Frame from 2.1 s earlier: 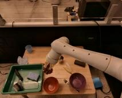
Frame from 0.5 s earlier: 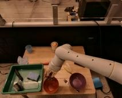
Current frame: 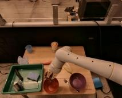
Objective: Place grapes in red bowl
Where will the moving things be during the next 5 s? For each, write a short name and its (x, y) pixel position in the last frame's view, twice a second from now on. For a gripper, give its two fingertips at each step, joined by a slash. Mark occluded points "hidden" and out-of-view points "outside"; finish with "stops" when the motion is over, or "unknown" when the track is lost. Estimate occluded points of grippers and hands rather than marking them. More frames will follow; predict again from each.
bunch of dark red grapes: (49, 76) (49, 77) (49, 78) (49, 79) (49, 80) (50, 83) (51, 87) stops
robot's right gripper: (49, 77)/(48, 76) (49, 78)/(48, 78) (49, 79)/(49, 79) (50, 80)/(49, 80) (53, 78)/(47, 83) (55, 75)/(45, 87) stops

